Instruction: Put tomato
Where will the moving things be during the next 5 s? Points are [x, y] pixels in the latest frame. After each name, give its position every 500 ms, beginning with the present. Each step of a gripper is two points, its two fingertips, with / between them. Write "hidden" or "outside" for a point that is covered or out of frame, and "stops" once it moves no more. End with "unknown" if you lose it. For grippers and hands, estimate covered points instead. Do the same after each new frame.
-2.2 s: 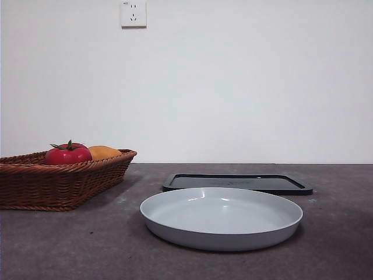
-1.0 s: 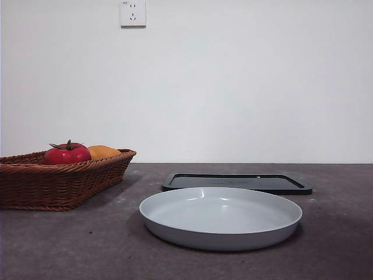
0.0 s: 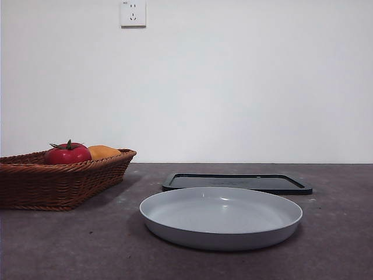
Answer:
red tomato: [68, 162] [68, 162] [68, 162] [68, 162] [68, 162] [66, 162] [62, 150] [127, 106] [201, 104] [218, 158] [215, 193]
left gripper: outside [37, 42]/[28, 48] [51, 49]/[19, 68] [65, 59]/[16, 84] [83, 114]/[34, 130] [92, 160]/[44, 165] [89, 155]/[41, 155] [157, 111]/[105, 116] [236, 111]/[178, 115] [254, 171]/[194, 164] [252, 195]/[190, 189]
right gripper: outside [352, 28]/[358, 33] [343, 26]/[365, 38] [330, 19]/[372, 42] [330, 19]/[372, 42] [330, 19]/[372, 42] [330, 19]/[372, 42] [330, 18]/[372, 40] stops

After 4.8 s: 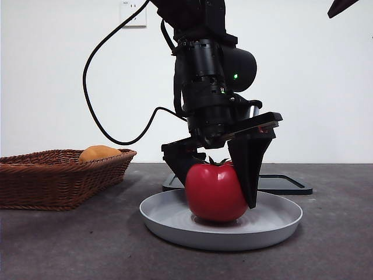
red tomato: [216, 192] [214, 194] [214, 193] [214, 193] [214, 193] [214, 193] [214, 193] [214, 189] [212, 125] [229, 158] [230, 166]
left gripper: [252, 208]/[192, 195] [245, 156]/[183, 162] [199, 60]/[146, 79] [121, 46]/[70, 60] [85, 0]/[45, 8] stops
right gripper: [329, 17]/[372, 38] [329, 17]/[372, 38] [329, 17]/[372, 39] [329, 17]/[372, 39] [325, 13]/[368, 40] [220, 86]/[267, 107] [176, 183]/[233, 175] [198, 199]/[242, 186] [197, 131]/[234, 129] [215, 163]/[249, 161] [218, 137]/[259, 138]

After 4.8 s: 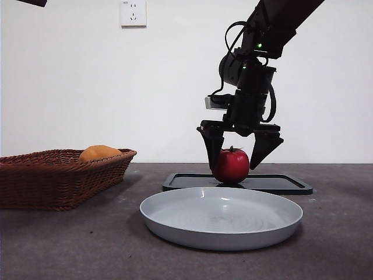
right gripper: [212, 170]/[252, 170] [227, 79]/[270, 84] [237, 21]/[282, 29] outside outside outside outside outside outside outside outside

